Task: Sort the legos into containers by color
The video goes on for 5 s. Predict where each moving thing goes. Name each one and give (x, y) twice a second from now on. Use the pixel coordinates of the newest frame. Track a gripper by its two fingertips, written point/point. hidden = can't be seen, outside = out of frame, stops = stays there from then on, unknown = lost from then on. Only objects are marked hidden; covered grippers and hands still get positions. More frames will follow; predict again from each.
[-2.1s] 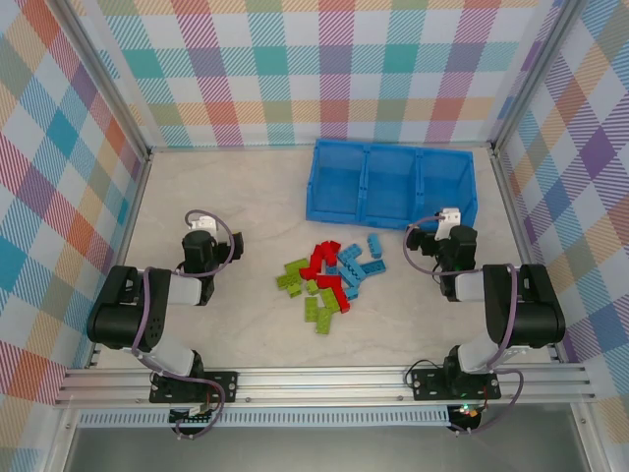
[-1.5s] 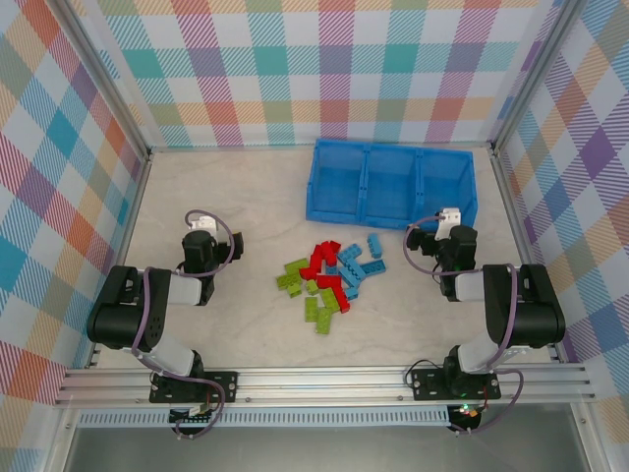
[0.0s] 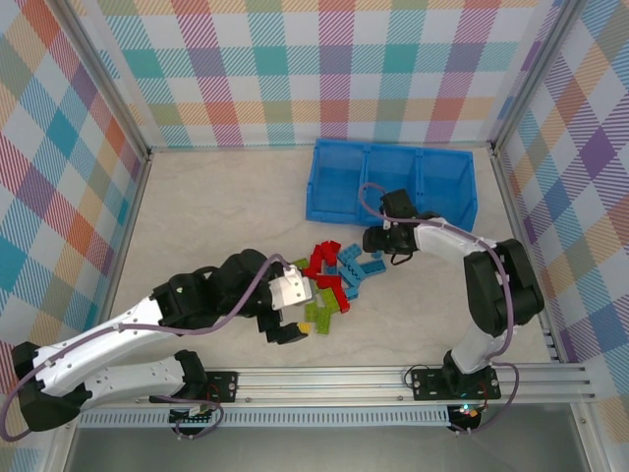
blue lego brick: (374, 245) hidden hidden hidden (435, 208) hidden hidden hidden (435, 208) stops
long red lego brick: (328, 253) (328, 253) (328, 253) (328, 253) (328, 253) (328, 253) (328, 253) (328, 253) (329, 244) (330, 221) (331, 203)
robot's left gripper: (299, 281)/(308, 324) (274, 286)/(287, 327) (260, 261)/(283, 298) (265, 263)/(289, 297) (259, 260)/(285, 293) (262, 255)/(300, 254) (309, 253)/(336, 246) (317, 253)/(326, 251) (321, 219)/(328, 218) (329, 186)/(336, 185) (321, 187)/(338, 185)
robot's right gripper: (369, 245)/(391, 246) (371, 248)/(377, 248) (436, 191)/(443, 194) (442, 188)/(449, 192) (438, 189)/(452, 196) (382, 239)/(401, 241) (374, 287)/(396, 287) (376, 287)/(398, 287) (372, 284)/(395, 284) stops

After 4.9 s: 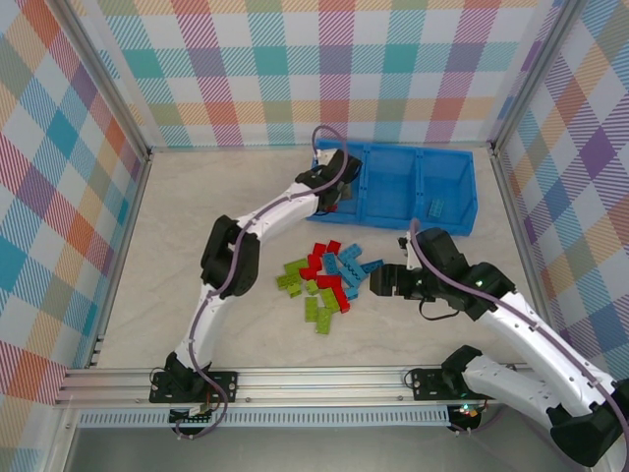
green lego brick: (323, 321) hidden hidden hidden hidden hidden hidden (383, 208) hidden (383, 208) (383, 208)
robot's left gripper: (325, 187)/(340, 185) (299, 202)/(321, 207) (243, 267)/(268, 302) (259, 290)/(269, 333) (264, 296)/(270, 340) (250, 272)/(271, 310) (243, 269)/(269, 304) (238, 265)/(267, 294) (258, 269)/(279, 304) (261, 276)/(278, 314) (262, 277)/(279, 315)
robot's right gripper: (372, 281)/(397, 283) (352, 287)/(377, 286) (313, 322)/(342, 321) (318, 327)/(337, 327) (322, 313)/(333, 312) (377, 208)/(387, 211) (378, 200)/(391, 205) (377, 198)/(393, 203) (323, 243)/(341, 240) (328, 238)/(345, 236) (329, 241)/(344, 242)

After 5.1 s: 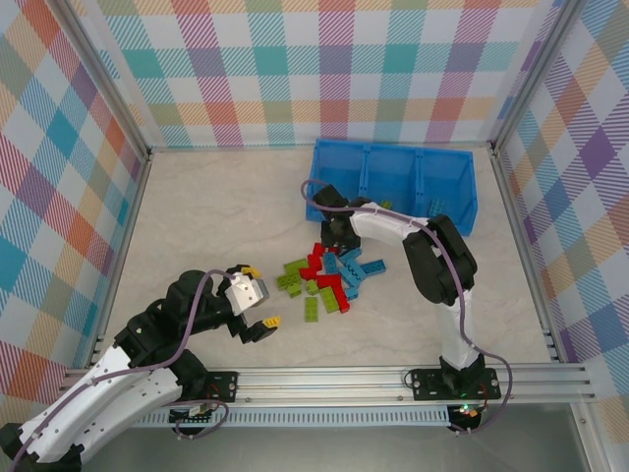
small red lego brick: (334, 247) (339, 249) hidden hidden (342, 171) stops
robot's left gripper: (262, 277)/(279, 315) (262, 277)/(279, 315) (262, 277)/(278, 315) (260, 278)/(277, 317) (245, 256)/(279, 268) (268, 289)/(296, 276) (278, 292)/(298, 282) (288, 292)/(297, 288) (342, 235)/(352, 234) (392, 193)/(403, 194) (376, 202)/(396, 203)
robot's right gripper: (330, 241)/(343, 242) (336, 240)/(345, 241) (329, 176)/(339, 175) (322, 174)/(338, 169) (321, 199)/(346, 193) (341, 287)/(361, 285) (338, 291)/(359, 290) (338, 291)/(359, 290) (364, 258)/(391, 258) (396, 248)/(426, 254) (391, 253)/(421, 259)

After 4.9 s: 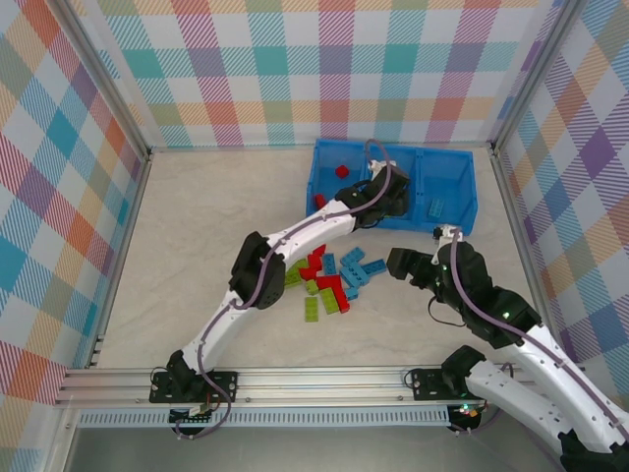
blue lego brick: (374, 267) hidden hidden hidden hidden hidden hidden hidden hidden (450, 220) (450, 220)
robot's left gripper: (381, 197)/(401, 198) (329, 206)/(349, 215) (285, 276)/(294, 315) (290, 295)/(288, 336) (290, 296)/(287, 339) (287, 279)/(295, 323) (282, 268)/(295, 309) (261, 238)/(292, 256) (254, 265)/(285, 262) (267, 276)/(278, 274) (272, 280)/(275, 280)
robot's right gripper: (392, 252)/(422, 258) (373, 262)/(401, 270) (361, 256)/(387, 270) (369, 267)/(384, 277) (389, 265)/(397, 271) (444, 193)/(452, 199) (436, 190)/(452, 200) (372, 224)/(388, 227) (339, 283)/(358, 282) stops

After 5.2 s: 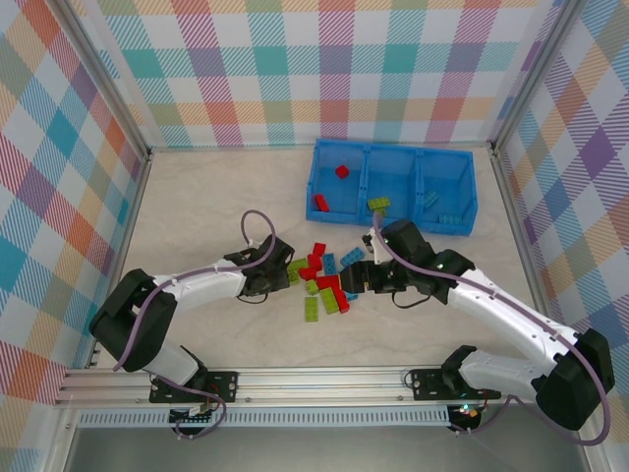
green lego brick: (287, 279) (335, 221) (392, 196) (395, 201) (399, 206) stops
blue lego brick: hidden (359, 273) (359, 273) (359, 273) (359, 273) (359, 273) (359, 273) (362, 273) hidden (440, 205) hidden
robot's left gripper: (274, 279)/(274, 279) (320, 222)/(320, 222) (380, 191)/(380, 191) (376, 192)/(387, 196) (306, 214)/(325, 233) (285, 288)/(292, 331) (287, 291)/(290, 335) (287, 291)/(290, 335) (279, 276)/(290, 319) (269, 262)/(288, 301) (271, 264)/(288, 305)
robot's right gripper: (341, 282)/(362, 282) (367, 255)/(390, 255) (398, 247)/(422, 251) (396, 252)/(421, 257) (360, 272)/(385, 272) (352, 271)/(370, 274) (353, 273)/(369, 275) (358, 273)/(367, 275) (411, 214)/(421, 218) (433, 192)/(449, 201) (402, 203)/(420, 209)

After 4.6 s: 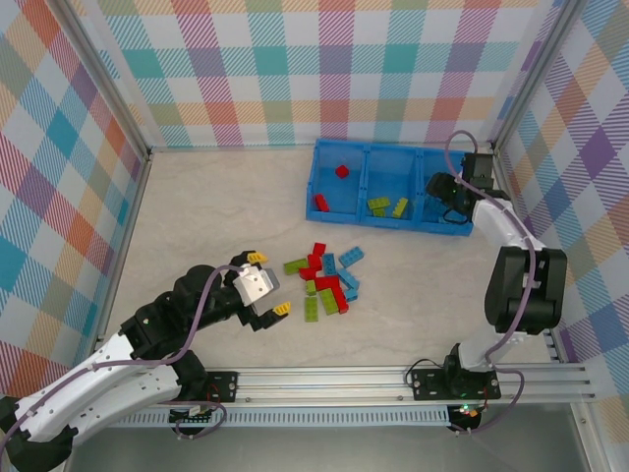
blue lego brick: (348, 278) (348, 278) hidden hidden (374, 236) hidden hidden hidden hidden (433, 206) (433, 206)
robot's left gripper: (268, 261)/(288, 300) (276, 269)/(290, 311) (286, 285)/(291, 329) (286, 286)/(291, 329) (277, 273)/(290, 315) (262, 257)/(284, 294) (261, 256)/(283, 293) (253, 241)/(289, 254) (276, 272)/(309, 265) (293, 270)/(319, 267) (297, 271)/(319, 269)
robot's right gripper: (433, 186)/(451, 196) (379, 223)/(397, 226) (341, 283)/(359, 279) (350, 280)/(357, 278) (371, 240)/(379, 238) (441, 193)/(449, 196) (433, 186)/(446, 193) (356, 249)/(370, 249) (350, 283)/(366, 282) (351, 286)/(367, 285) (351, 287)/(367, 287)

